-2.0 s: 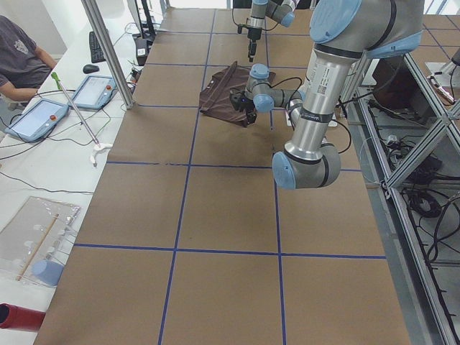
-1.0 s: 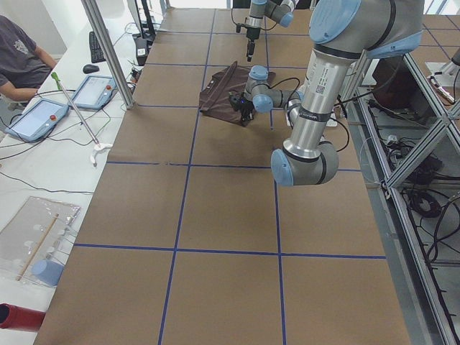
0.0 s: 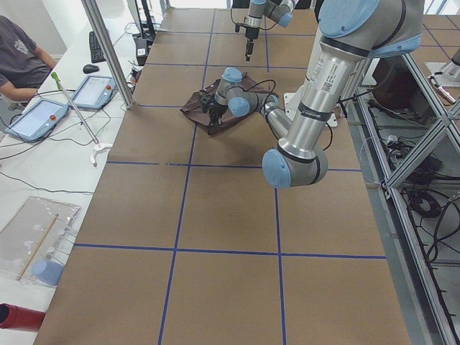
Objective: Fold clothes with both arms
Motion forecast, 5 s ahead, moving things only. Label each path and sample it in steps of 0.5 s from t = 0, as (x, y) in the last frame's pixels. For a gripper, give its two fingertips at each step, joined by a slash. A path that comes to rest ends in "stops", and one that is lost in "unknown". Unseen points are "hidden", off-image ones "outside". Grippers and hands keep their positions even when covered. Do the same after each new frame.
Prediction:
dark brown shirt: (224, 103) (215, 107) (210, 108) stops
robot's left gripper: (203, 128)/(202, 128) (177, 123)/(177, 123) (167, 114)/(167, 114) (161, 114)/(161, 111) (157, 120)/(159, 106) (174, 111)/(177, 97) (184, 111)/(186, 97) (186, 112)/(188, 97) stops
robot's right gripper: (247, 62)/(247, 58) (246, 61)/(246, 57) (246, 61)/(245, 57) (246, 61)/(245, 56) (242, 67)/(242, 62) (240, 82)/(240, 74) (245, 94)/(245, 84) (247, 96)/(247, 85) (248, 95)/(249, 84) (246, 93)/(247, 82) (243, 87)/(243, 76)

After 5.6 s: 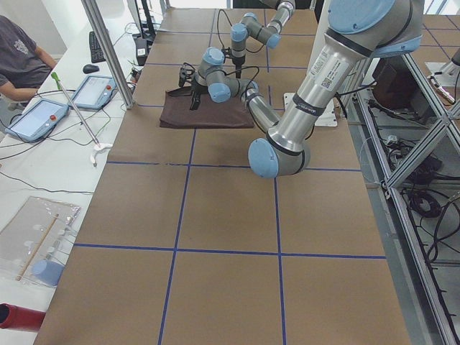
robot's left gripper: (191, 109)/(192, 95) (195, 107)/(196, 92) (197, 103)/(199, 87) (195, 99)/(198, 83) (194, 98)/(197, 82) (194, 98)/(197, 82) (194, 99)/(197, 83) (194, 99)/(197, 83) (196, 99)/(199, 83) (212, 107)/(211, 91) (232, 116)/(225, 103)
robot's right gripper: (238, 82)/(239, 71) (230, 80)/(230, 69) (213, 86)/(213, 76) (201, 92)/(201, 81) (201, 94)/(201, 84) (200, 93)/(201, 83) (198, 89)/(198, 79) (195, 85)/(196, 74) (194, 83)/(194, 73) (207, 77)/(208, 68) (220, 73)/(222, 66)

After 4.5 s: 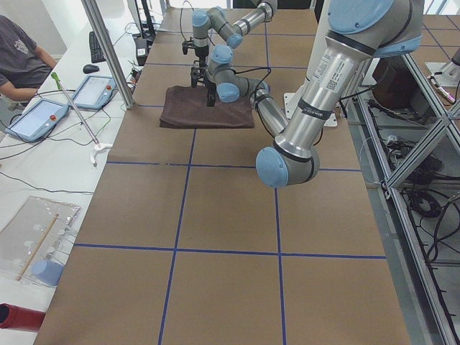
robot's left gripper: (210, 106)/(209, 90) (230, 115)/(223, 102) (246, 122)/(238, 110) (251, 126)/(243, 114) (252, 131)/(244, 120) (252, 130)/(245, 120) (255, 130)/(248, 121) (254, 128)/(249, 122) (253, 127)/(250, 123) (252, 122)/(252, 122) (252, 119)/(252, 119)
robot's right gripper: (206, 78)/(206, 69) (220, 74)/(221, 66) (224, 74)/(225, 66) (224, 74)/(226, 66) (224, 74)/(226, 66) (224, 74)/(226, 66) (224, 74)/(226, 66) (224, 74)/(226, 66) (224, 74)/(226, 66) stops

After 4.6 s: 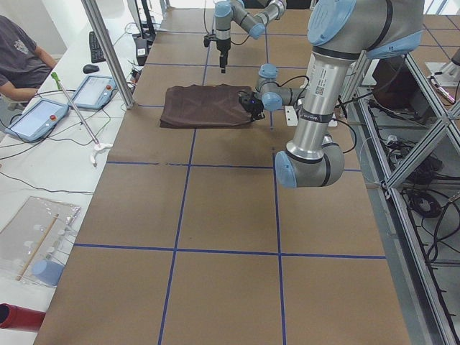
dark brown shirt: (208, 106) (208, 106) (208, 106) (208, 106) (208, 106) (208, 106) (208, 106) (208, 106) (208, 106) (211, 107) (219, 108)
robot's left gripper: (252, 121)/(252, 121) (252, 119)/(252, 118) (253, 119)/(252, 119) (253, 119)/(253, 119) (253, 119)/(253, 118) (253, 119)/(253, 118) (253, 119)/(253, 119) (253, 119)/(253, 119) (253, 119)/(253, 119) (255, 115)/(254, 115) (269, 110)/(269, 109)
robot's right gripper: (224, 74)/(226, 66) (228, 76)/(232, 68) (237, 87)/(244, 80) (243, 92)/(250, 85) (243, 93)/(250, 86) (242, 93)/(249, 86) (243, 93)/(249, 88) (244, 93)/(248, 89) (245, 92)/(245, 92) (244, 91)/(245, 90) (256, 84)/(256, 83)

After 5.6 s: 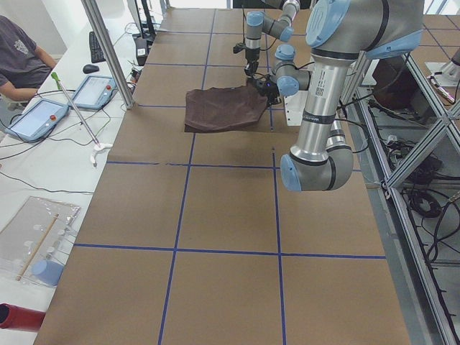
dark brown shirt: (226, 109) (219, 109) (211, 109) stops
robot's left gripper: (269, 106)/(269, 105) (246, 103)/(246, 102) (219, 105)/(219, 105) (182, 119)/(180, 114) (175, 126)/(171, 111) (175, 131)/(174, 115) (168, 156)/(174, 139) (155, 189)/(168, 171) (162, 200)/(170, 179) (174, 226)/(185, 205) (186, 248)/(199, 225)
robot's right gripper: (252, 83)/(252, 83) (228, 83)/(228, 82) (207, 86)/(207, 86) (192, 90)/(194, 89) (180, 83)/(191, 79) (178, 67)/(187, 62) (191, 34)/(195, 28) (207, 15)/(209, 9) (214, 11)/(215, 5) (219, 5)/outside (230, 4)/outside

